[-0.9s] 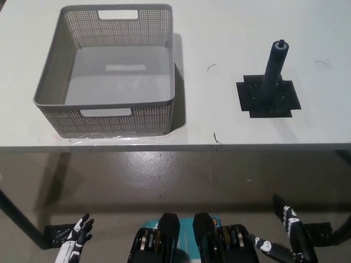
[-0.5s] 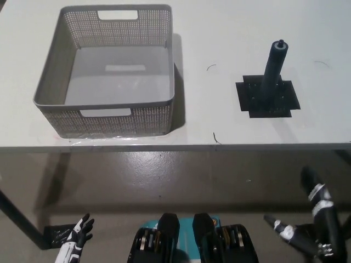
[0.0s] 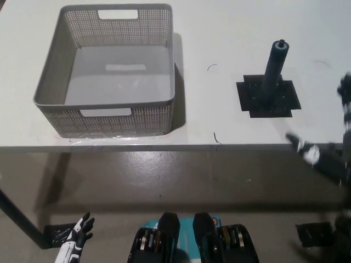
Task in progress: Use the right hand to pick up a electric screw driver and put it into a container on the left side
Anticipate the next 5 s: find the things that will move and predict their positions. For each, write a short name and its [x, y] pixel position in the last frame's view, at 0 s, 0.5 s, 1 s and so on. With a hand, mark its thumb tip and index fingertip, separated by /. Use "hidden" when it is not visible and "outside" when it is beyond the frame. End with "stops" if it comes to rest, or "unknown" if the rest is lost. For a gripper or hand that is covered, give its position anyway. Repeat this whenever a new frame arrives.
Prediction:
black electric screwdriver: [274, 72] [274, 72] [274, 72] [274, 72] [274, 72] [274, 72] [271, 70] [270, 67] [259, 35] hidden hidden
left hand: [92, 235]/[89, 213] [93, 233]/[90, 213] [94, 235]/[91, 213] [95, 236]/[92, 214] [96, 235]/[93, 214] [97, 230]/[94, 209] [97, 222]/[94, 202] stops
right hand: [287, 134]/[348, 74] [291, 78]/[341, 35] [285, 80]/[322, 52] [280, 76]/[307, 61] [265, 65]/[297, 47] [254, 24]/[269, 10] [257, 40]/[258, 27] [260, 39]/[260, 26] [248, 8]/[250, 5] outside outside

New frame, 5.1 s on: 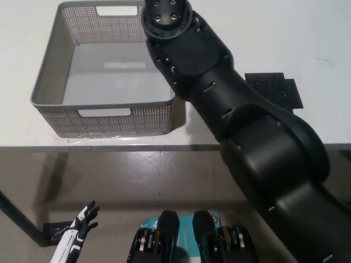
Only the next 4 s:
black electric screwdriver: hidden hidden [147, 62] [135, 76] [123, 83] [122, 82] [127, 80] [122, 83] [130, 80]
left hand: [98, 224]/[94, 201] [104, 220]/[101, 197] [110, 218]/[107, 194] [115, 217]/[111, 192] [118, 218]/[114, 191] [117, 220]/[114, 195] [110, 227]/[111, 206] [105, 237]/[105, 215] [100, 226]/[99, 205]
right hand: outside outside [126, 32]/[121, 17] [126, 27]/[142, 5] [125, 12]/[162, 0] [167, 16]/[208, 8] [225, 109]/[265, 69] [266, 224]/[300, 187] [260, 228]/[290, 194]

